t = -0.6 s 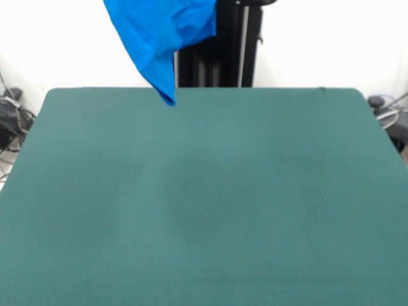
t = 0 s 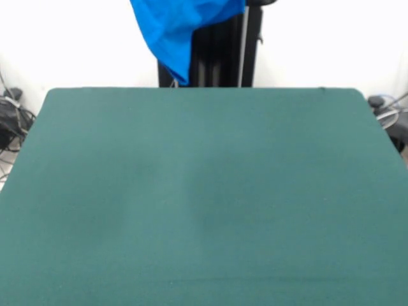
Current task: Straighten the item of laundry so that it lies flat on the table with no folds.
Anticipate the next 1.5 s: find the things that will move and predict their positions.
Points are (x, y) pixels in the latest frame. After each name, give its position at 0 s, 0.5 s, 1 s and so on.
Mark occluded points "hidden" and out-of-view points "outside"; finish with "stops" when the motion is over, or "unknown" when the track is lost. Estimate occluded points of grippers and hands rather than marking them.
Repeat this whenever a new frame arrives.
blue garment: (180, 24) (147, 29) (116, 36) (140, 37)

